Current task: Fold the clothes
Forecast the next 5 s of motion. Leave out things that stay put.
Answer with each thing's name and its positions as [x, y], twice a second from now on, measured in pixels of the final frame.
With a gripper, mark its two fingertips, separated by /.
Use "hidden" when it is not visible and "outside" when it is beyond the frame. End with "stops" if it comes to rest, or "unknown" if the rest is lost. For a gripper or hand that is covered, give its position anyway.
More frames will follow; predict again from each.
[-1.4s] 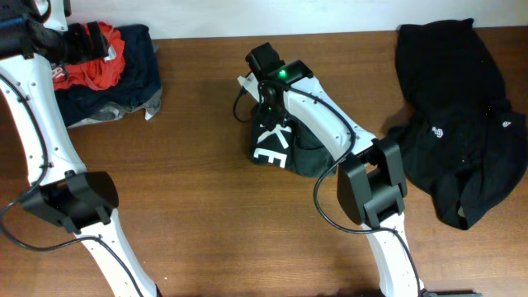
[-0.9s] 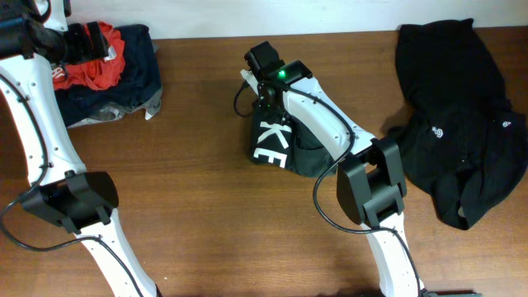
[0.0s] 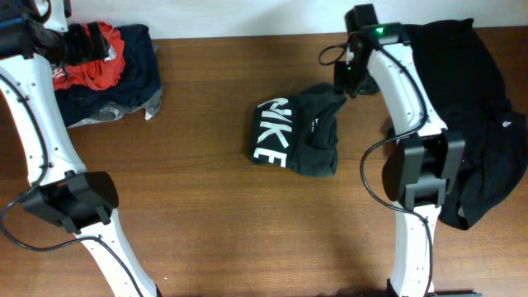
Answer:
black Nike T-shirt: [298, 132] [298, 133] [297, 133] [298, 133] [301, 133] [304, 132] [305, 132] [306, 132] [307, 132] [298, 128] [277, 118]
robot's left gripper: [68, 57]/[109, 46] [73, 61]/[114, 49] [75, 62]/[115, 51] [77, 62]/[118, 50] [78, 61]/[118, 50] [78, 61]/[118, 50] [137, 69]/[167, 67] [264, 116]/[264, 116] [286, 133]/[286, 133] [288, 154]/[288, 154] [230, 100]/[230, 100]
robot's right gripper: [338, 92]/[362, 93] [325, 123]/[348, 124] [302, 134]/[319, 131] [298, 147]/[309, 144] [318, 145]/[318, 145] [331, 150]/[351, 148] [351, 79]/[380, 79] [375, 74]/[405, 79] stops

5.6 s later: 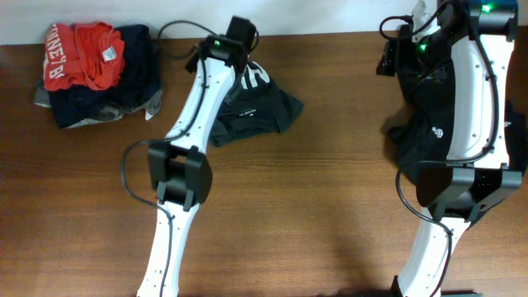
black Nike T-shirt: [251, 106] [251, 106] [251, 106] [250, 105] [248, 103] [247, 101] [240, 88] [176, 42] [78, 12] hidden [63, 35]
robot's left gripper: [195, 68]/[222, 91] [227, 70]/[246, 105] [240, 98]/[250, 131] [246, 109]/[255, 141] [247, 112]/[254, 137] [251, 124]/[251, 124] [245, 93]/[246, 95] [164, 28]/[167, 30] outside [14, 5]/[17, 5] [47, 30]/[49, 31]

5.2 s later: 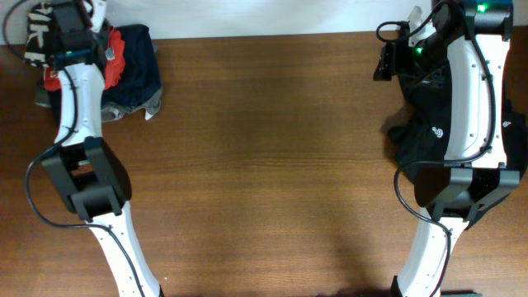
black Nike T-shirt: [63, 35] [69, 39] [74, 42] stops
robot's left gripper: [77, 29]/[84, 31] [110, 13]/[148, 29] [106, 28]/[149, 36] [120, 41]/[163, 48] stops
robot's right gripper: [374, 78]/[404, 83] [374, 78]/[404, 83] [374, 78]/[404, 83] [405, 65]/[457, 66] [421, 70]/[480, 69] [422, 43]/[482, 42] [410, 80]/[469, 73] [379, 167]/[426, 161] [371, 180]/[414, 175] stops

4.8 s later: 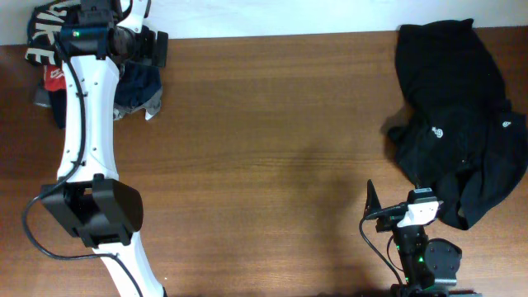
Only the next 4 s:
robot's left gripper: [121, 41]/[164, 48] [119, 39]/[163, 47] outside [129, 114]/[180, 127] [149, 173]/[194, 184] [145, 185]/[190, 193] stops

